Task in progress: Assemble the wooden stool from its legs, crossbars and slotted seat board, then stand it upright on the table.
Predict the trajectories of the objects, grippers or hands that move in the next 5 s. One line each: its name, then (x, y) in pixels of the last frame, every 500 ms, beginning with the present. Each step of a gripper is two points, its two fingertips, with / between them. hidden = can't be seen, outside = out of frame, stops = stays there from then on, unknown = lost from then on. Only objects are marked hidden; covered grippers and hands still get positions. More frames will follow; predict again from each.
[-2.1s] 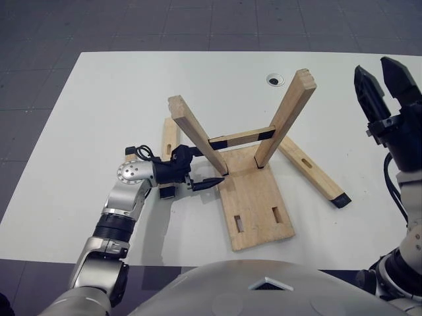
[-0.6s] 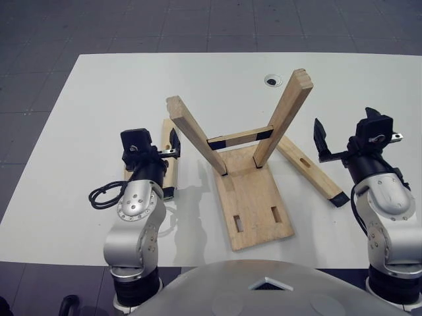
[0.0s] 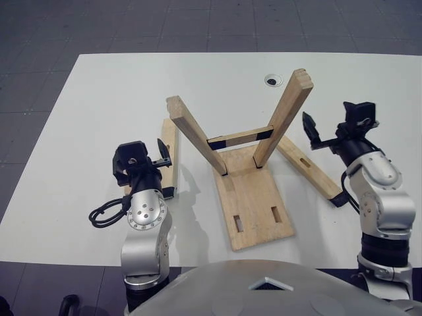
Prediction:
wooden stool seat with two legs and crossbar: (247, 168) (247, 168) (247, 168) (247, 168) (247, 166) (246, 165) (247, 163) (251, 159) (252, 159) (253, 160) (255, 162)
left gripper: (117, 150)/(158, 138) (133, 143)/(173, 136) (148, 136)/(187, 133) (164, 128)/(202, 130) (169, 140)/(207, 140) (174, 151)/(212, 151) (161, 142)/(203, 139) (120, 102)/(173, 96) (139, 40)/(203, 37) (156, 0)/(226, 0) (146, 0)/(216, 0)
right gripper: (303, 111)/(345, 102) (300, 117)/(343, 106) (298, 123)/(341, 110) (295, 128)/(339, 115) (291, 122)/(336, 112) (287, 116)/(334, 110) (298, 100)/(350, 97) (333, 70)/(393, 68) (318, 27)/(389, 27) (302, 0)/(380, 0) (304, 0)/(381, 0)

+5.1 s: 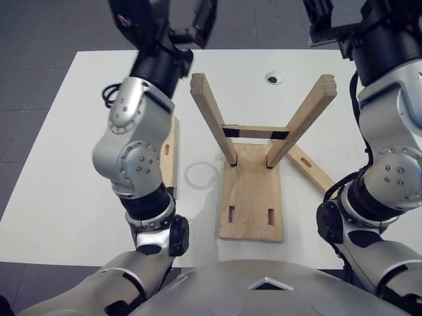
short wooden crossbar with black tip: hidden (131, 171) (131, 171) (132, 171) (135, 171) (137, 174) (140, 177) (132, 163) (123, 148) (117, 136) (101, 61)
slotted wooden leg with black tip: (311, 169) (311, 169) (311, 169) (311, 169) (311, 169) (311, 169) (307, 171) (313, 175) (319, 179) (322, 180) (324, 181)
left gripper: (144, 0)/(214, 0) (85, 80)/(144, 77) (90, 150)/(133, 146) (113, 175)/(145, 173) (128, 179)/(145, 176) (130, 184)/(144, 182) (133, 188)/(147, 186) (125, 177)/(140, 174) (117, 165)/(134, 162) (111, 155)/(129, 151) (99, 94)/(122, 94)
right gripper: (304, 0)/(382, 0) (380, 54)/(411, 52) (383, 108)/(417, 102) (346, 144)/(393, 133) (315, 178)/(353, 159) (306, 187)/(336, 166) (305, 192)/(324, 176) (310, 194)/(329, 182) (316, 197)/(335, 188) (316, 195)/(345, 188) (346, 95)/(394, 83)

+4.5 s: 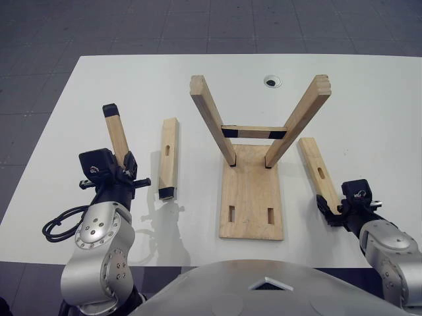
short wooden crossbar with black tip: (117, 136) (101, 61) (171, 44) (262, 87) (270, 105) (268, 107) (292, 119) (316, 131) (340, 142) (335, 149) (334, 154)
left gripper: (111, 155)/(129, 151) (99, 94)/(122, 94) (155, 86)/(179, 93) (227, 120)/(248, 134) (236, 130)/(254, 147) (235, 132)/(253, 146) (171, 108)/(203, 115) (108, 84)/(152, 85) (44, 59)/(102, 54) stops
right gripper: (316, 195)/(345, 188) (346, 95)/(394, 83) (299, 81)/(350, 48) (235, 104)/(285, 61) (224, 101)/(255, 73) (237, 92)/(246, 85) (268, 103)/(277, 98) (299, 115)/(308, 111) (330, 127)/(339, 124) (326, 136)/(334, 133) (324, 140)/(332, 138)

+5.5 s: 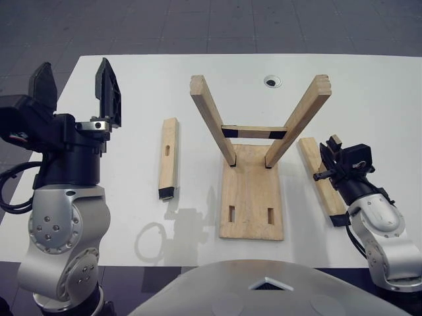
short wooden crossbar with black tip: (328, 155) (315, 158) (323, 147) (335, 137) (332, 142) (334, 143) (339, 143) stops
slotted wooden leg with black tip: (323, 182) (309, 180) (316, 169) (327, 161) (324, 165) stops
left gripper: (47, 62)/(104, 57) (56, 65)/(111, 61) (60, 68)/(115, 65) (63, 71)/(118, 68) (71, 76)/(123, 72) (71, 77)/(123, 72) (71, 77)/(123, 72) (73, 77)/(124, 72) (75, 77)/(126, 72) stops
right gripper: (320, 143)/(329, 140) (310, 145)/(318, 143) (319, 132)/(328, 131) (332, 122)/(341, 121) (329, 127)/(338, 126) (325, 132)/(342, 130) (324, 123)/(361, 121) (333, 100)/(373, 98) (341, 76)/(385, 75) (367, 44)/(400, 43) (421, 0)/(421, 0)

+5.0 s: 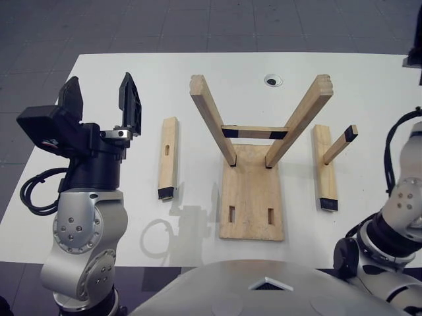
short wooden crossbar with black tip: (341, 144) (339, 144) (338, 143) (338, 143) (364, 111) (419, 64) hidden hidden (311, 139) (286, 148) (282, 140)
slotted wooden leg with black tip: (325, 167) (325, 167) (325, 166) (325, 165) (351, 128) (407, 69) hidden hidden (166, 153) (152, 166) (140, 154)
left gripper: (76, 76)/(127, 72) (77, 80)/(128, 76) (80, 80)/(132, 77) (84, 80)/(135, 76) (85, 80)/(134, 76) (103, 75)/(145, 82) (145, 84)/(179, 117) (204, 121)/(228, 180) (231, 164)/(250, 241) (220, 175)/(244, 222) (215, 177)/(240, 210)
right gripper: (421, 0)/(421, 0) (357, 144)/(401, 146) (326, 175)/(371, 175) (304, 176)/(339, 175) (338, 148)/(361, 150) (400, 95)/(416, 103) (390, 103)/(387, 119) (308, 155)/(301, 184) (254, 189)/(242, 226) (242, 195)/(230, 230) (235, 194)/(223, 230)

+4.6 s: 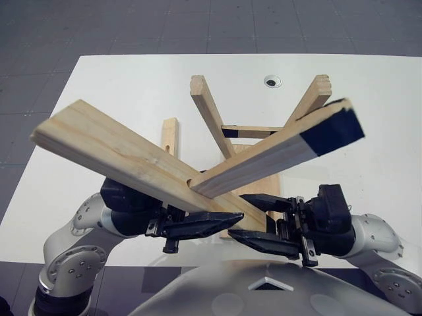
short wooden crossbar with black tip: (281, 150) (282, 138) (268, 134) (251, 139) (253, 177) (254, 196) (253, 198) (253, 199) (255, 203) (262, 193) (266, 187)
slotted wooden leg with black tip: (150, 169) (137, 151) (140, 152) (150, 155) (181, 177) (192, 193) (194, 196) (196, 199) (198, 200) (208, 188) (213, 180)
left gripper: (218, 175)/(243, 215) (215, 177)/(239, 209) (213, 166)/(235, 197) (214, 155)/(230, 185) (228, 176)/(233, 203) (232, 191)/(232, 217) (233, 192)/(234, 216) (233, 192)/(235, 216) (236, 194)/(237, 215) (240, 187)/(241, 209) (242, 183)/(245, 205)
right gripper: (239, 196)/(228, 231) (233, 194)/(222, 230) (235, 186)/(227, 232) (250, 174)/(245, 229) (299, 163)/(291, 204) (308, 163)/(297, 199) (309, 160)/(297, 196) (310, 157)/(297, 192) (313, 153)/(298, 189) (316, 151)/(301, 187) (322, 147)/(305, 182)

